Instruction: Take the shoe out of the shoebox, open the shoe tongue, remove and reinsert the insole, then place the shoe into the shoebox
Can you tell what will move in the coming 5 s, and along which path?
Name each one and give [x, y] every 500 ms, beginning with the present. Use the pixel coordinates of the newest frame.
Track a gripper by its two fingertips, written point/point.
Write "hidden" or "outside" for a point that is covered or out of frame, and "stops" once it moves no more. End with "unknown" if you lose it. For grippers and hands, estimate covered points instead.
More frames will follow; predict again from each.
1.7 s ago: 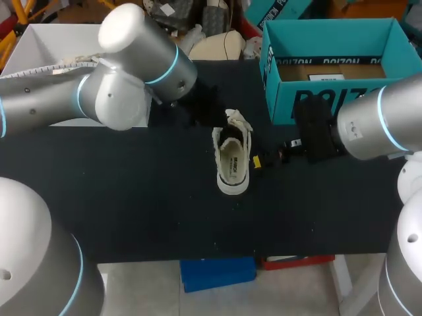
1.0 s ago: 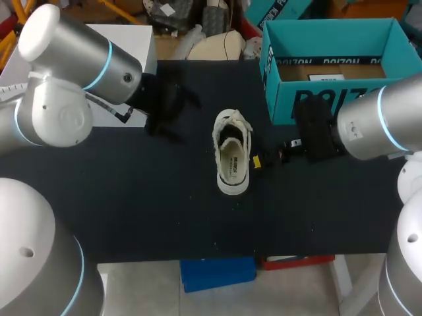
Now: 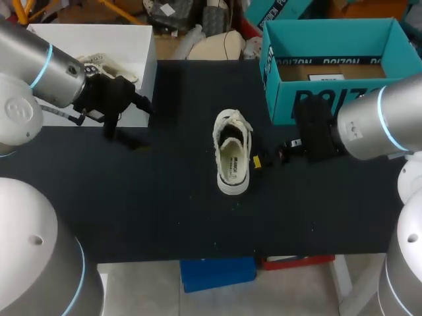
black and cream canvas sneaker: [233, 152] [233, 152] [233, 152] [233, 152] [233, 152] [233, 152] [233, 152] [233, 152] [230, 154] [237, 141] [253, 115]
robot's right gripper: [256, 163]/[283, 157] [261, 160]/[289, 153] [249, 147]/[280, 140] [237, 135]/[272, 129] [237, 138]/[264, 135] [239, 137]/[262, 135] [240, 139]/[260, 138] [238, 147]/[253, 146] [241, 151]/[245, 151] [246, 140]/[247, 140] [271, 96]/[271, 96]

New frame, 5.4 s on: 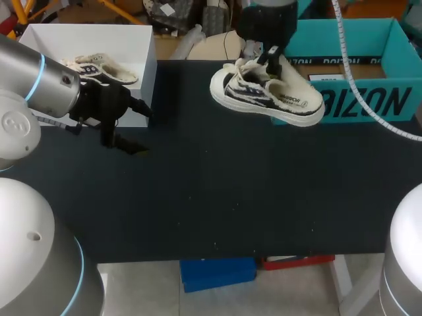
black and cream canvas sneaker: [267, 93] [282, 83] [320, 64] [351, 47] [353, 43] [348, 53] [340, 65] [334, 76] [329, 86] stops
robot's right gripper: [276, 81]/[276, 81] [284, 74]/[284, 74] [326, 51]/[326, 51] [355, 37]/[355, 37] [357, 34]/[357, 34] [352, 46]/[352, 46] [344, 61]/[344, 61] [337, 75]/[337, 75] [335, 81]/[335, 80] [343, 71]/[343, 67] [345, 42]/[347, 37]

